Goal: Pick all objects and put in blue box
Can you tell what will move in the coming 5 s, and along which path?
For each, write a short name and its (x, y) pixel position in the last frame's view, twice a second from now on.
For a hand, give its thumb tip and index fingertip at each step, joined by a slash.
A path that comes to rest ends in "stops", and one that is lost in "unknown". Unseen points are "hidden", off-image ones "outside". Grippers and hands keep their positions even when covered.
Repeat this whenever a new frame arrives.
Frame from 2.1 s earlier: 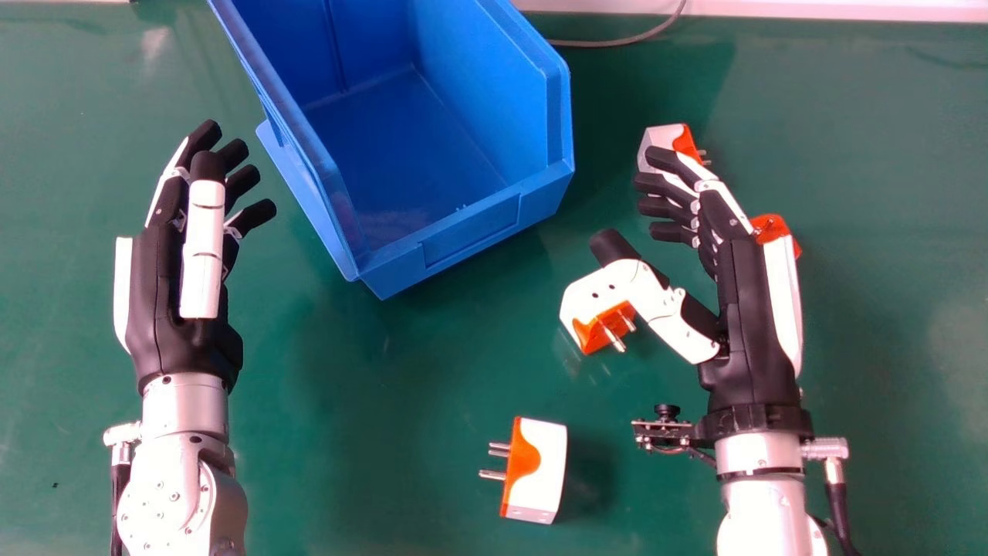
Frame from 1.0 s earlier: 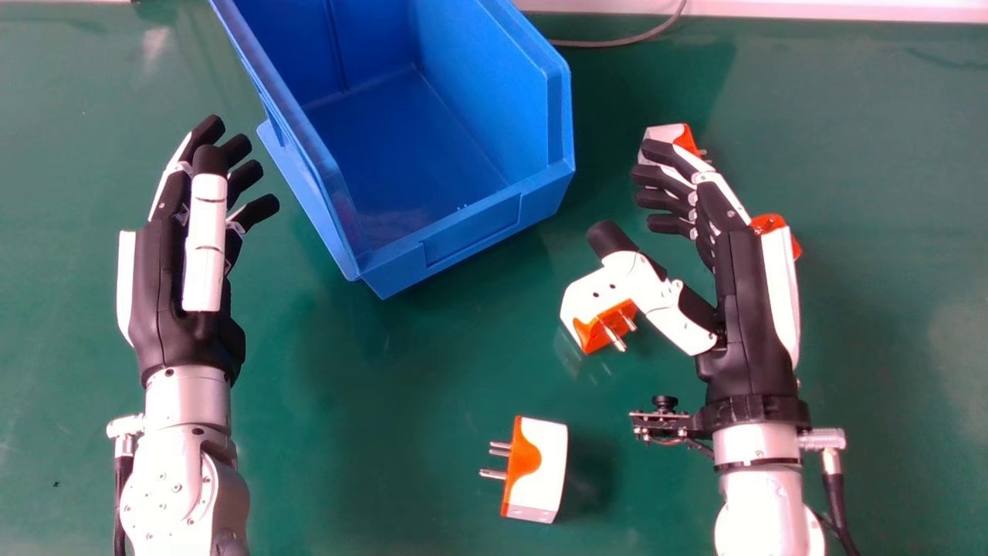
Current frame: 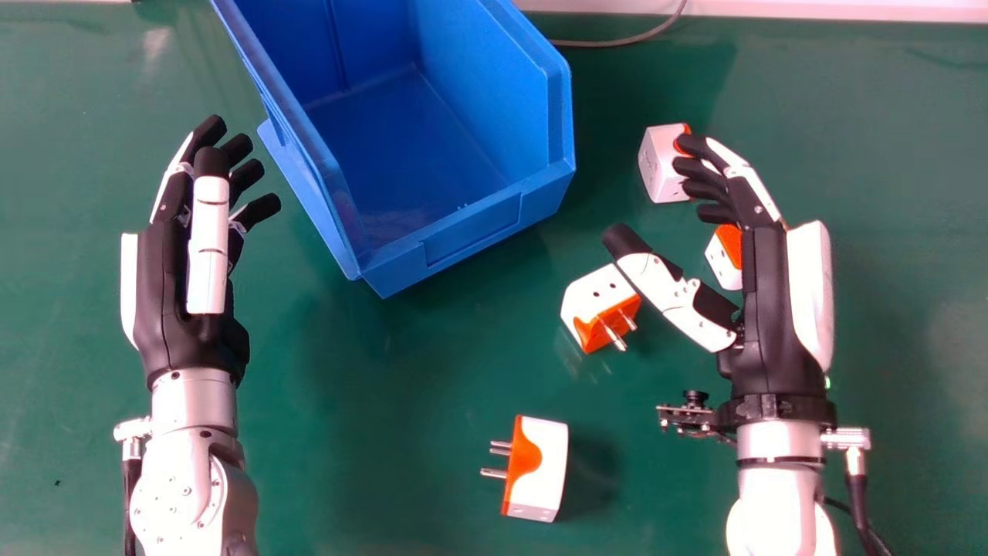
left robot hand: (212, 151)/(218, 120) (235, 159)/(241, 128) (249, 154)/(256, 122) (249, 151)/(256, 117) stops
right robot hand: (611, 233)/(681, 141) (634, 229)/(726, 119) (659, 171)/(738, 8) (699, 175)/(698, 0) (732, 193)/(701, 30) (737, 207)/(699, 50) (724, 219)/(694, 65) (718, 224)/(695, 79) (715, 228)/(697, 94) (712, 232)/(700, 106) (712, 234)/(702, 110)

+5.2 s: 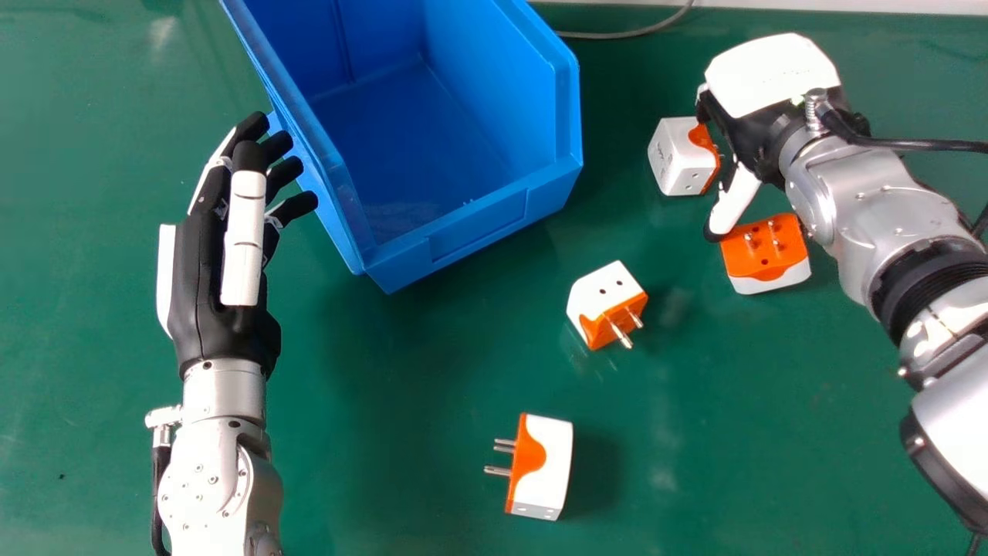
white and orange plug adapter: (766, 253) (788, 258) (797, 259) stops
left robot hand: (249, 147)/(259, 117) (242, 152)/(254, 122) (242, 154)/(253, 122) (241, 156)/(253, 123) (234, 163)/(245, 129) (229, 170)/(238, 135) (236, 170)/(247, 136) (236, 171)/(245, 137) (232, 185)/(242, 151) (218, 187)/(227, 150) (216, 201)/(222, 162)
right robot hand: (712, 235)/(702, 111) (697, 237)/(695, 109) (695, 229)/(699, 98) (694, 222)/(702, 92) (689, 230)/(698, 101) (686, 239)/(695, 111) (687, 241)/(695, 111) (682, 239)/(689, 111) (685, 236)/(693, 110) (685, 230)/(693, 103) (684, 239)/(693, 111)

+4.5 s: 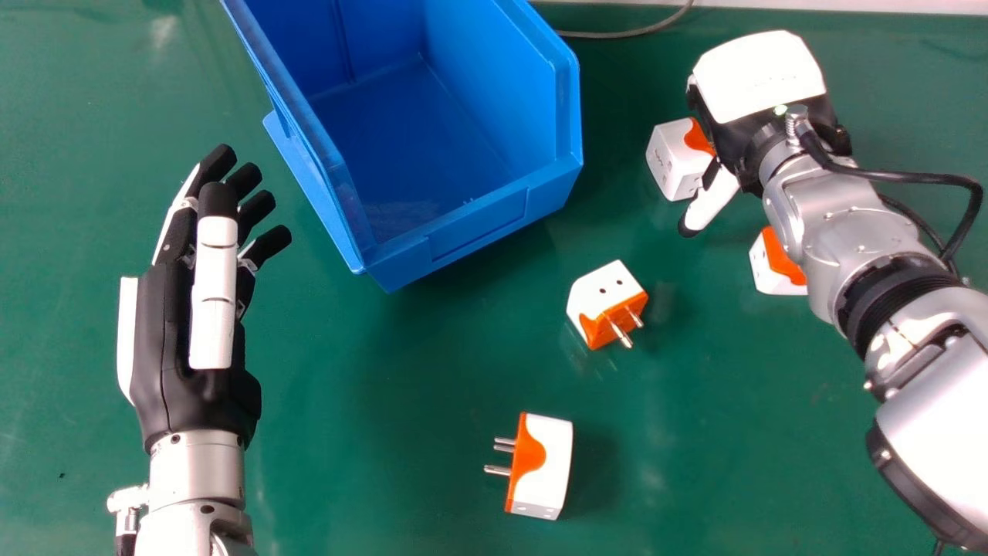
white and orange plug adapter: (682, 159) (682, 159) (681, 158) (679, 154) (676, 153) (673, 154) (670, 158) (670, 169) (682, 193) (692, 212) (692, 216)
left robot hand: (218, 187)/(227, 150) (216, 201)/(222, 162) (233, 204)/(239, 164) (242, 201)/(250, 161) (241, 203)/(249, 163) (240, 204)/(248, 164) (240, 205)/(247, 165) (239, 205)/(247, 164) (239, 205)/(247, 164) (239, 204)/(247, 164) (244, 199)/(252, 160)
right robot hand: (685, 230)/(693, 103) (684, 239)/(693, 111) (682, 252)/(690, 117) (681, 261)/(685, 117) (678, 266)/(682, 118) (679, 268)/(676, 120) (685, 265)/(668, 123) (680, 257)/(661, 131) (678, 258)/(662, 156) (680, 268)/(668, 178) (681, 272)/(667, 182)

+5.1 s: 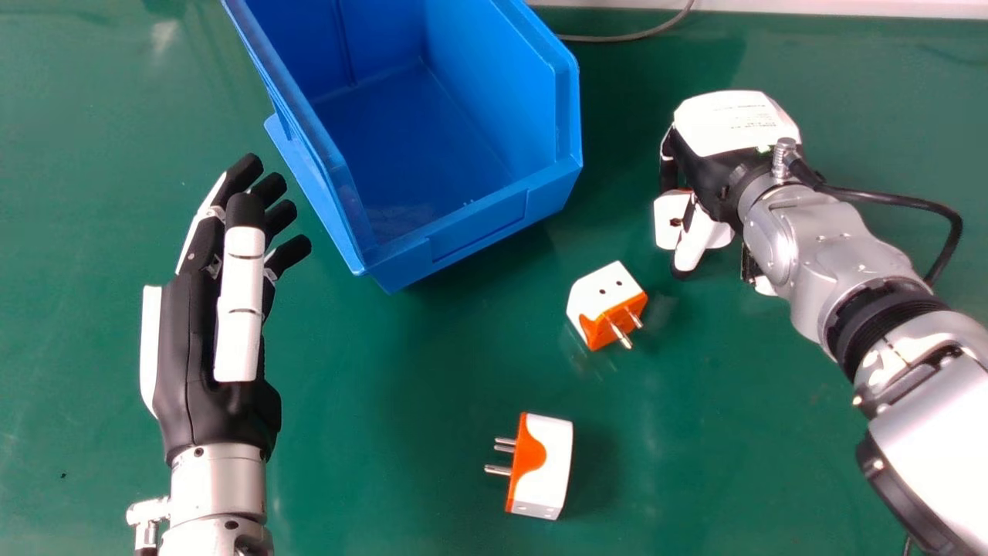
white and orange plug adapter: (692, 216) (692, 193) (692, 170) (662, 100) (609, 19) hidden hidden (397, 66) (403, 80) (417, 76) (434, 87)
left robot hand: (245, 198)/(253, 159) (258, 182)/(264, 149) (271, 167)/(274, 138) (276, 164)/(276, 135) stops
right robot hand: (681, 272)/(667, 182) (680, 249)/(664, 159) (679, 225)/(661, 136) (648, 159)/(631, 61) (599, 63)/(582, 9) (534, 20)/(507, 0) (483, 55)/(443, 8) (437, 107)/(382, 18) (422, 140)/(364, 37) (435, 134)/(378, 36) (460, 141)/(391, 46)

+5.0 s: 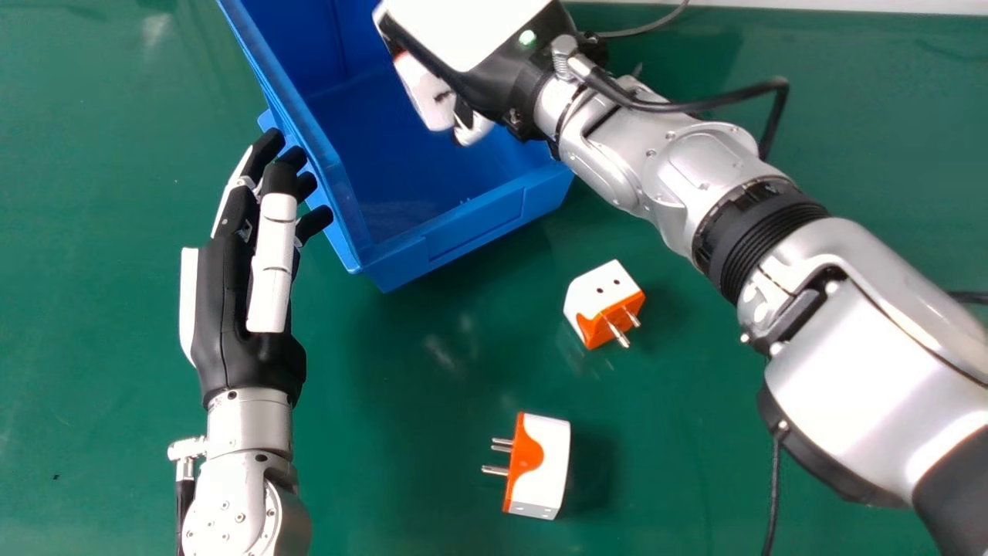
white and orange plug adapter: (434, 87) (449, 158) (447, 142) stops
right robot hand: (460, 141)/(391, 46) (472, 158)/(381, 42) (458, 176)/(342, 17) (485, 170)/(396, 6) (540, 146)/(514, 4) (594, 122)/(632, 1) (695, 143)/(755, 0) (754, 239)/(768, 56) (784, 319)/(757, 149) (798, 334)/(764, 170) (805, 343)/(773, 180)

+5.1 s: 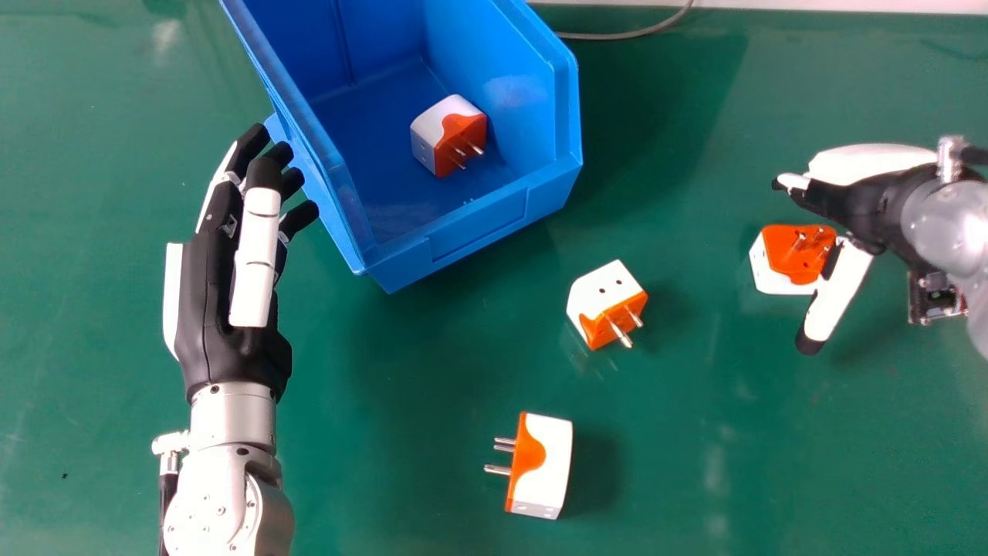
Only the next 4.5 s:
white and orange plug adapter: (797, 259) (798, 255) (792, 255) (789, 254) (785, 256) (783, 264) (785, 268) (775, 242) (749, 176) (694, 92)
right robot hand: (806, 347)/(775, 184) (810, 360)/(780, 198) (804, 357)/(766, 191) (797, 340)/(762, 203) (791, 325)/(759, 214) (788, 324)/(756, 222) (786, 319)/(754, 226) (772, 287)/(746, 199) (741, 222)/(727, 134) (680, 144)/(669, 48)

